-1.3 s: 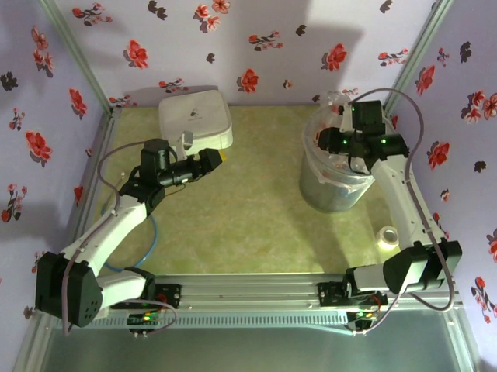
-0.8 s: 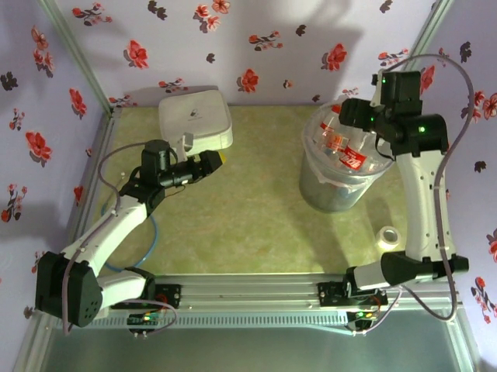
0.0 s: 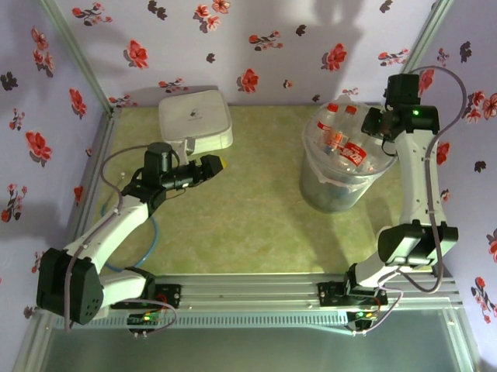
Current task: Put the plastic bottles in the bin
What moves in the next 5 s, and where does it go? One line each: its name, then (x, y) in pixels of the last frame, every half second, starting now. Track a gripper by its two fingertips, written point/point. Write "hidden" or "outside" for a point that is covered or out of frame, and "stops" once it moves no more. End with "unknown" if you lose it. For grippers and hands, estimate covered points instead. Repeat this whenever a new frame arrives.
bin with clear plastic liner: (345, 155) (350, 156) (354, 157) (357, 157) (357, 157) (350, 156) (318, 156) (285, 157) (281, 157) stops
clear Coca-Cola bottle: (355, 150) (361, 149) (366, 149) (370, 151) (371, 151) (368, 150) (331, 146) (297, 144) (292, 143) stops
plastic bottle with orange label: (339, 135) (341, 137) (344, 138) (346, 138) (347, 138) (343, 138) (305, 141) (270, 143) stops
water bottle with red and white label: (324, 127) (325, 132) (327, 135) (328, 135) (329, 135) (326, 135) (289, 141) (254, 146) (250, 148) stops
robot's left gripper: (212, 171)/(225, 163) (212, 172)/(224, 164) (210, 174)/(222, 167) (207, 176)/(221, 169) (205, 174)/(219, 168) (205, 174)/(219, 168) (204, 174)/(218, 168) (181, 177)/(198, 168) (151, 170)/(177, 161) (117, 189)/(146, 180) (119, 187)/(147, 180)
robot's right gripper: (370, 126)/(382, 130) (367, 127)/(375, 130) (368, 122)/(382, 128) (388, 116)/(412, 127) (379, 121)/(408, 136) (362, 134)/(388, 148) (321, 134)/(344, 144) (277, 131)/(304, 135) (341, 112)/(373, 121) (363, 176)/(391, 189) (358, 181)/(384, 194)

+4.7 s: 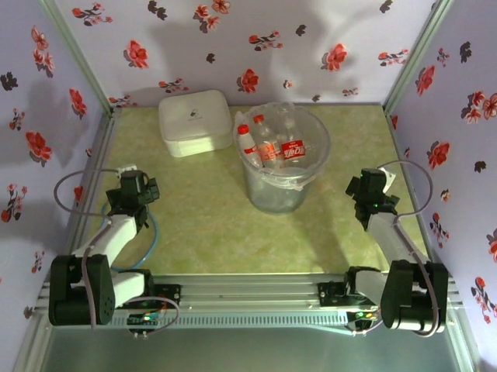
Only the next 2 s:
robot's left gripper: (118, 191)/(146, 183) (121, 181)/(149, 175) (131, 176)/(158, 172) (133, 172)/(160, 169) (133, 172)/(160, 168)
robot's right gripper: (360, 184)/(387, 198) (358, 174)/(383, 186) (346, 168)/(372, 176) stops

